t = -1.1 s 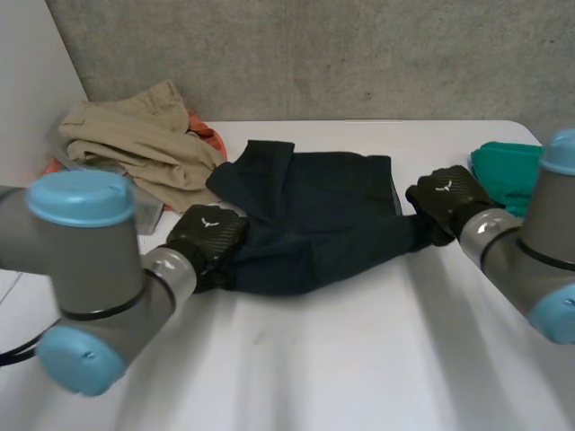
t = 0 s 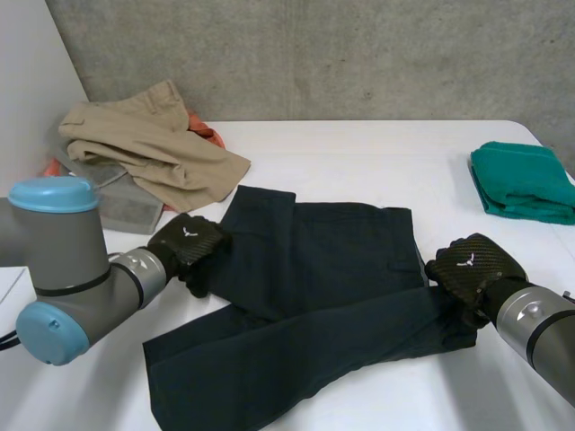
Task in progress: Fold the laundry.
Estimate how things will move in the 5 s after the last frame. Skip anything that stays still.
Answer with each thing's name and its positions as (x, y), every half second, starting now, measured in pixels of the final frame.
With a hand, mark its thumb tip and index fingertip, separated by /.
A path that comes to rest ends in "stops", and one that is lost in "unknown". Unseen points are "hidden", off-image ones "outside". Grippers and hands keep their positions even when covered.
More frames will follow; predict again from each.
black shorts: (299, 303) (300, 299) (301, 295) (302, 291) (302, 291) (301, 289) (301, 289) (301, 289) (303, 286) (307, 277) (307, 275)
left robot hand: (202, 294)/(226, 254) (213, 333)/(235, 292) (224, 373)/(243, 330) (235, 412)/(252, 367) (235, 415)/(253, 363) (222, 395)/(240, 333) (230, 395)/(255, 327) (232, 400)/(248, 355) (223, 364)/(243, 319) (215, 251)/(234, 214) (220, 315)/(244, 256)
right robot hand: (449, 305)/(432, 282) (442, 292)/(426, 268) (435, 279)/(419, 255) (429, 266)/(412, 242) (430, 265)/(414, 241) (432, 260)/(417, 237) (431, 259)/(415, 236) (429, 256)/(413, 234) (431, 256)/(415, 232) (425, 229)/(411, 206) (425, 225)/(411, 203)

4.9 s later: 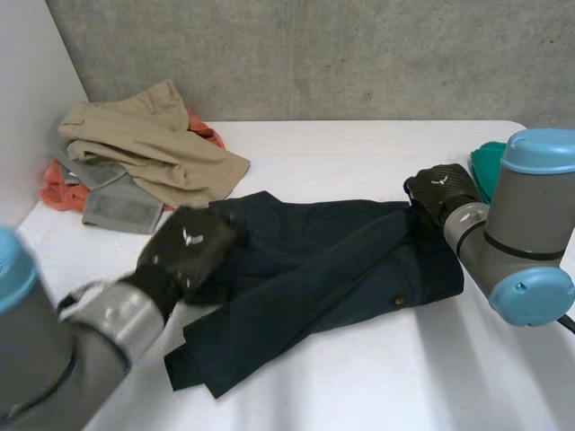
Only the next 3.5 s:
black shorts: (307, 276) (307, 271) (309, 277) (306, 244) (311, 235) (322, 241) (317, 248) (312, 251)
left robot hand: (221, 295)/(244, 235) (217, 391)/(243, 341) (225, 350)/(244, 304) (207, 228)/(218, 195) (205, 192)/(215, 146) (213, 212)/(227, 136) (214, 212)/(229, 125) (214, 209)/(229, 118)
right robot hand: (425, 224)/(411, 201) (425, 233)/(411, 210) (428, 242)/(414, 221) (413, 201)/(403, 180) (425, 202)/(415, 179) (454, 231)/(444, 204) (344, 227)/(328, 228) (257, 219)/(237, 242)

